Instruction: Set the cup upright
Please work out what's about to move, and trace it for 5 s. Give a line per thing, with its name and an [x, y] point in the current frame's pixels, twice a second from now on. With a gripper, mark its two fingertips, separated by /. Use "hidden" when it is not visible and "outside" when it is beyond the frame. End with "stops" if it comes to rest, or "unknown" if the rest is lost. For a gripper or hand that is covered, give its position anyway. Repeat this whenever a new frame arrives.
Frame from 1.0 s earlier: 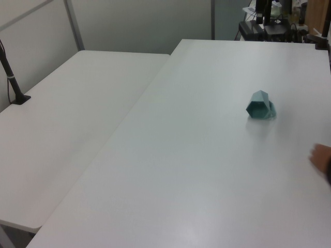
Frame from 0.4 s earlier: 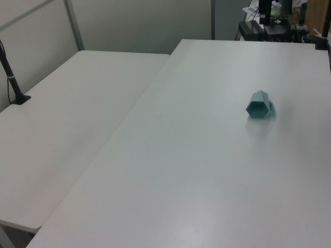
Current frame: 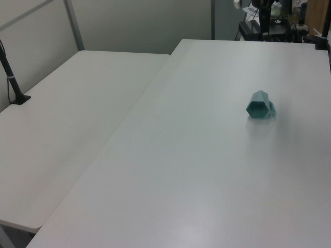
teal hexagonal cup: [260, 104] [260, 104] [260, 104] [260, 104] [260, 104] [260, 104] [260, 104] [260, 104] [260, 104] [260, 104] [251, 103]
gripper: [266, 23]/[265, 37] [260, 24]/[259, 41] [263, 50]/[261, 72] [257, 76]/[255, 99] [255, 82]/[252, 105] [259, 87]/[256, 109] [261, 89]/[258, 110] [263, 90]/[258, 108] [261, 93]/[259, 100] [259, 93]/[259, 96] [252, 94]/[252, 96]

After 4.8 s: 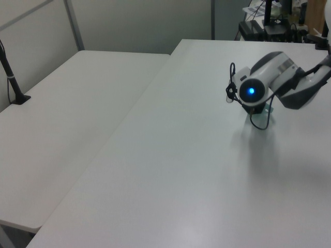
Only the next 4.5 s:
teal hexagonal cup: [255, 102] [245, 105] [236, 104] [233, 91] [233, 86] [233, 91] [234, 100] [234, 103] stops
gripper: [256, 94]/[256, 96] [247, 95]/[247, 97] [238, 100]/[237, 102] [236, 88]/[235, 89] [237, 85]/[236, 85] [238, 91]/[237, 92] [238, 99]/[237, 100] [241, 95]/[233, 100] [237, 76]/[225, 82] [244, 39]/[234, 47]

